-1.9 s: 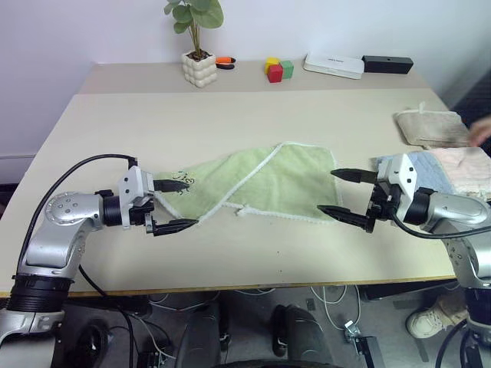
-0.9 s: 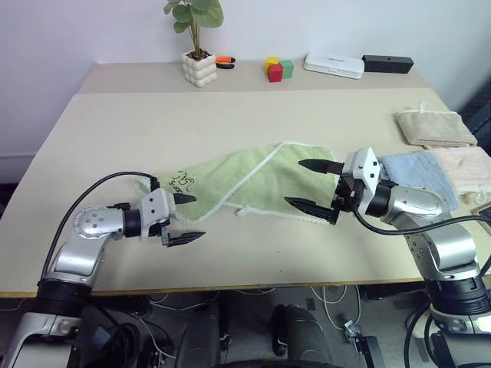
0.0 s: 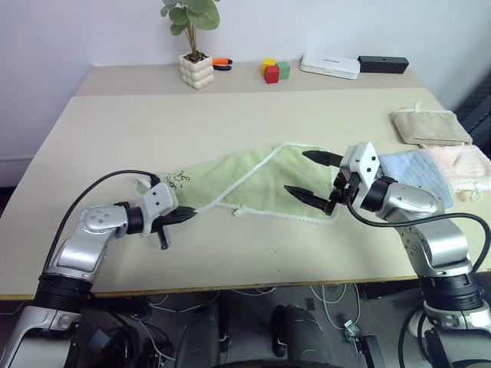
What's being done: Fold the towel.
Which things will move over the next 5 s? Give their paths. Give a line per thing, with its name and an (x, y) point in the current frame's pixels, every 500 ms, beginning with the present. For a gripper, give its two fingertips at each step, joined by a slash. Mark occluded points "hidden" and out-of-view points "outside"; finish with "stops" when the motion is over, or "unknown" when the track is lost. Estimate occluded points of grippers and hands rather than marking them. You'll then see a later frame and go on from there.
light green towel: (250, 182) (248, 182) (245, 185) (243, 187) (238, 173) (214, 101) (213, 119) (217, 182) (220, 205) (220, 200) (219, 195)
left gripper: (195, 209)/(197, 213) (177, 193)/(180, 197) (159, 195)/(162, 199) (150, 199)/(153, 202) (142, 173)/(145, 177) (102, 59)/(106, 64) (108, 114)/(110, 119) (114, 201)/(116, 206) (112, 226)/(114, 230) (120, 193)/(122, 197) (121, 171)/(128, 180)
right gripper: (302, 153)/(284, 186) (321, 142)/(305, 165) (320, 146)/(310, 160) (310, 152)/(306, 159) (311, 138)/(309, 141) (322, 66)/(319, 71) (318, 116)/(316, 121) (327, 189)/(324, 195) (334, 212)/(330, 218) (327, 187)/(323, 192) (322, 168)/(316, 178)

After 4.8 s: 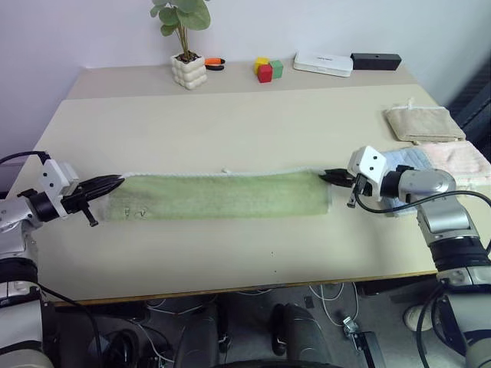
light green towel: (219, 195) (219, 194) (219, 192) (219, 192) (219, 192) (219, 192) (219, 192) (219, 192) (219, 192) (225, 192) (247, 191)
left gripper: (122, 176)/(124, 179) (119, 165)/(134, 180) (116, 151)/(136, 170) (128, 147)/(133, 148) (163, 173)/(166, 173) (155, 170)/(168, 174) (160, 156)/(179, 169) (177, 150)/(191, 172) (179, 163)/(189, 188) (173, 166)/(183, 192) (175, 164)/(185, 190)
right gripper: (323, 170)/(318, 176) (321, 165)/(312, 182) (319, 153)/(307, 177) (307, 139)/(298, 149) (294, 165)/(291, 167) (325, 161)/(322, 162) (345, 170)/(345, 174) (335, 194)/(341, 209) (316, 190)/(324, 213) (317, 186)/(322, 203) (336, 185)/(338, 190)

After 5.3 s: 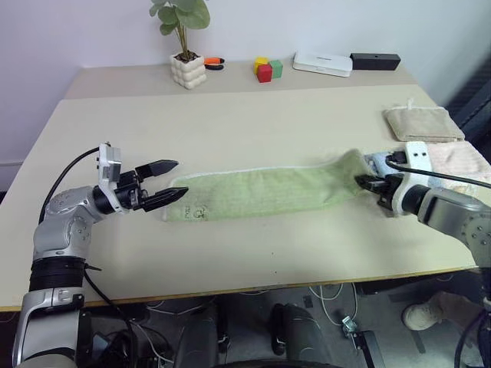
light green towel: (267, 192) (249, 192) (244, 193) (241, 193) (240, 193) (238, 193) (232, 194) (239, 193) (242, 193) (249, 192) (249, 192)
left gripper: (179, 163)/(189, 189) (177, 164)/(188, 191) (173, 169)/(186, 195) (171, 169)/(184, 196) (169, 165)/(182, 191) (164, 166)/(178, 191) (163, 197)/(176, 205) (172, 217)/(171, 225) (174, 212)/(172, 222) (180, 209)/(177, 219) (186, 197)/(184, 203)
right gripper: (354, 177)/(357, 182) (302, 184)/(303, 188) (277, 197)/(278, 200) (267, 183)/(255, 204) (263, 160)/(253, 174) (262, 174)/(259, 179) (250, 176)/(234, 189) (271, 165)/(258, 198) (294, 178)/(286, 218) (295, 171)/(285, 209) (295, 169)/(285, 205)

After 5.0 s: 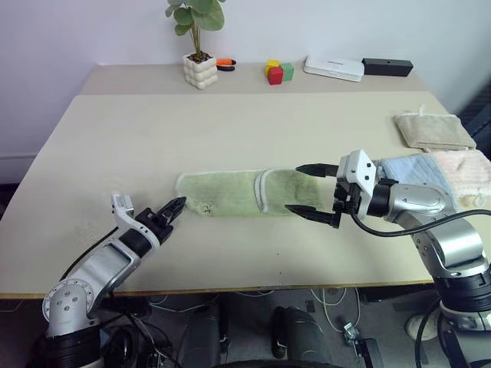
light green towel: (249, 192) (259, 190) (272, 186) (284, 186) (286, 189) (287, 189) (287, 189) stops
left gripper: (186, 197)/(184, 203) (212, 177)/(211, 181) (263, 172)/(262, 176) (307, 180)/(305, 183) (317, 191)/(315, 194) (298, 169)/(297, 173) (280, 146)/(278, 151) (272, 169)/(271, 173) (266, 160)/(265, 165) (242, 154)/(240, 159) (262, 197)/(257, 203)
right gripper: (295, 169)/(285, 205) (309, 169)/(296, 204) (349, 171)/(333, 202) (360, 173)/(339, 203) (359, 171)/(338, 199) (323, 158)/(311, 173) (288, 145)/(285, 147) (305, 170)/(302, 173) (315, 163)/(311, 163) (333, 142)/(307, 165) (335, 161)/(317, 196)

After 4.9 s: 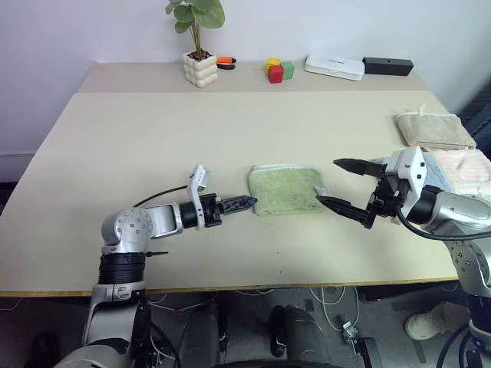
light green towel: (289, 190) (295, 190) (307, 188) (214, 167) (121, 147) (105, 159) (131, 169) (135, 174) (134, 175) (130, 178) (130, 178)
left gripper: (257, 199)/(253, 205) (280, 186)/(270, 195) (289, 189)/(286, 192) (197, 169)/(197, 173) (104, 150)/(107, 153) (112, 169)/(112, 173) (143, 182)/(143, 187) (142, 192)/(142, 197) (147, 196)/(145, 204) (163, 199)/(166, 209) (184, 167)/(210, 181)
right gripper: (333, 161)/(315, 196) (343, 160)/(324, 195) (345, 160)/(325, 195) (340, 164)/(323, 200) (335, 169)/(321, 204) (331, 168)/(319, 204) (337, 161)/(324, 196) (337, 156)/(326, 193) (331, 158)/(321, 195) (325, 156)/(316, 192) (331, 154)/(322, 189)

